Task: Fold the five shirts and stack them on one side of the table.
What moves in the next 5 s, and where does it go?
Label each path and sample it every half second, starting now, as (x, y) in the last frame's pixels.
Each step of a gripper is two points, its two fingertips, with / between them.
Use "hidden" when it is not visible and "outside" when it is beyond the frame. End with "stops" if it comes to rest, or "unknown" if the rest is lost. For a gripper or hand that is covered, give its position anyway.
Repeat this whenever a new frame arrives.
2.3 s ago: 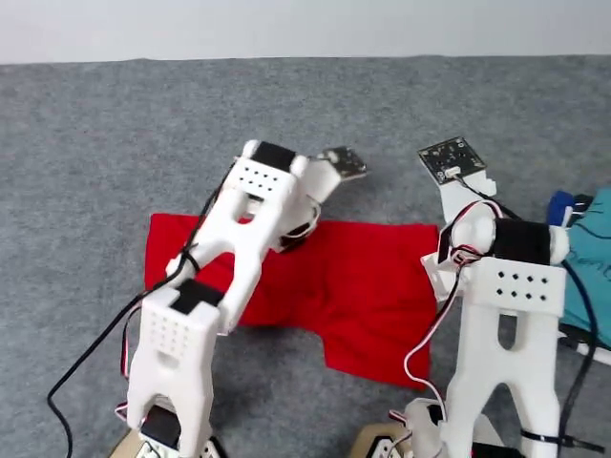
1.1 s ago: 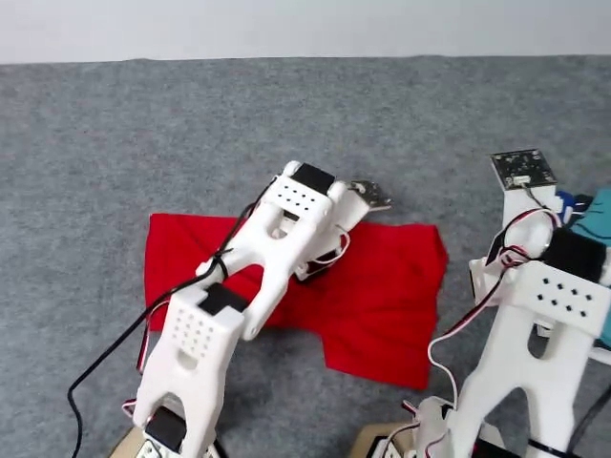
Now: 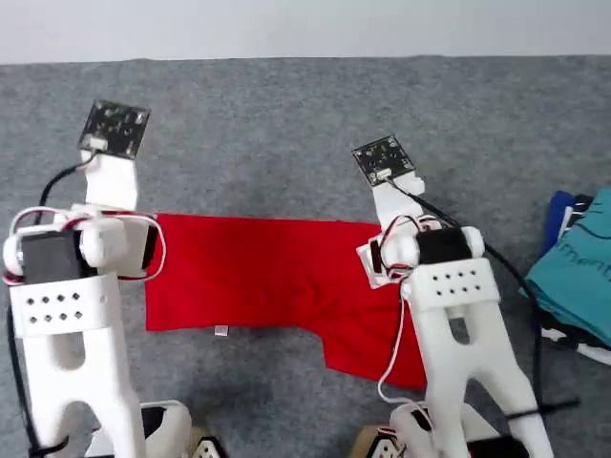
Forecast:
left gripper: (139, 258)/(149, 260) (134, 267)/(143, 269) (131, 265)/(140, 267) (150, 296)/(159, 299) (162, 307)/(176, 312) (174, 318)/(193, 325) (175, 314)/(199, 322) (160, 306)/(188, 315) (162, 320)/(189, 326) (167, 317)/(178, 320) (151, 314)/(161, 316)
right gripper: (390, 282)/(399, 280) (387, 300)/(396, 297) (412, 302)/(422, 299) (392, 281)/(402, 278) (413, 283)/(423, 281) (434, 286)/(444, 284) (438, 290)/(448, 288) stops

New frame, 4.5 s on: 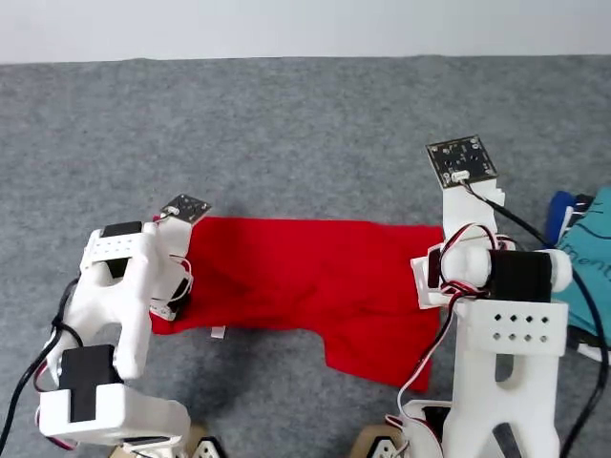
red t-shirt: (307, 288) (299, 289) (293, 290) stops
left gripper: (167, 317)/(178, 320) (151, 314)/(161, 316) (142, 314)/(158, 317) (202, 308)/(215, 313) (258, 310)/(269, 316) (285, 331)/(295, 338) (259, 316)/(269, 322) (250, 312)/(260, 317) (260, 325)/(269, 331) (262, 311)/(272, 317) (295, 324)/(304, 332)
right gripper: (438, 293)/(448, 291) (438, 293)/(448, 291) (438, 293)/(448, 291) (438, 293)/(448, 291) (438, 293)/(448, 291) (438, 295)/(448, 293) (438, 295)/(448, 293) (438, 295)/(448, 293) (438, 295)/(448, 293) (439, 296)/(449, 294) (476, 317)/(486, 317)

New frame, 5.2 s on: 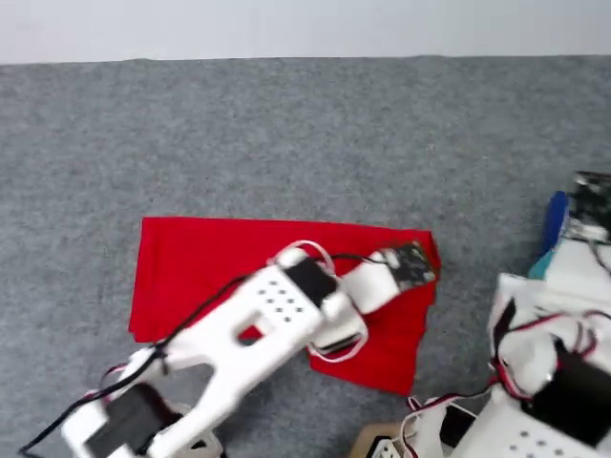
red t-shirt: (292, 290) (291, 288) (289, 286) (288, 282) (286, 278) stops
left gripper: (318, 341)/(326, 350) (334, 346)/(340, 355) (349, 351)/(354, 359) (355, 333)/(359, 340) (344, 279)/(351, 285) (334, 241)/(346, 249) (317, 263)/(328, 270) (299, 288)/(309, 294) (305, 285)/(314, 290) (303, 302)/(312, 307) (299, 315)/(307, 321)

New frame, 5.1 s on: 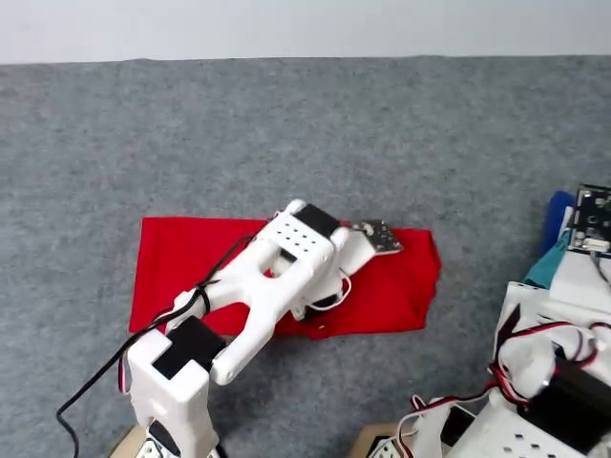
left gripper: (299, 315)/(307, 321) (319, 301)/(328, 308) (317, 310)/(325, 316) (294, 303)/(302, 309) (320, 316)/(328, 323) (308, 310)/(316, 316) (310, 302)/(318, 308) (268, 271)/(280, 277) (200, 265)/(220, 270) (140, 272)/(166, 274) (142, 278)/(162, 279)

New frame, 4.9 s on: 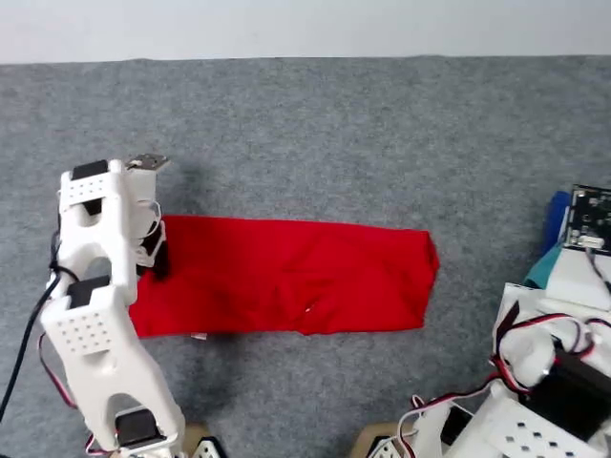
red t-shirt: (284, 278) (283, 278) (307, 277) (334, 277) (355, 277) stops
left gripper: (141, 278)/(162, 279) (149, 278)/(158, 280) (228, 259)/(237, 262) (312, 251)/(321, 256) (384, 266)/(392, 272) (400, 263)/(410, 272) (375, 238)/(389, 249) (209, 235)/(222, 239) (120, 289)/(132, 289) (121, 295)/(132, 295) (122, 300)/(132, 300)
right gripper: (501, 341)/(511, 343) (501, 341)/(511, 343) (501, 341)/(511, 343) (501, 341)/(510, 343) (499, 342)/(509, 343) (499, 342)/(509, 343) (499, 342)/(509, 343) (442, 328)/(452, 326) (364, 290)/(373, 286) (373, 285)/(383, 281) (383, 279)/(392, 276)

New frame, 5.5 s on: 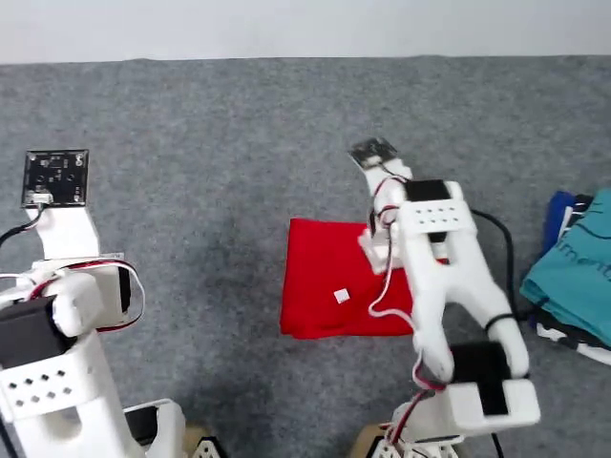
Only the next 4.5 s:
left gripper: (122, 305)/(132, 305) (122, 305)/(132, 305) (122, 305)/(132, 305) (122, 305)/(132, 305) (121, 306)/(131, 306) (82, 326)/(91, 323) (69, 335)/(77, 331) stops
right gripper: (392, 274)/(402, 271) (432, 322)/(442, 323) (393, 295)/(403, 292) (412, 362)/(421, 359) (395, 310)/(405, 307) (343, 309)/(353, 307) (308, 324)/(318, 322) (298, 327)/(307, 324) (324, 339)/(333, 335) (341, 355)/(349, 351)

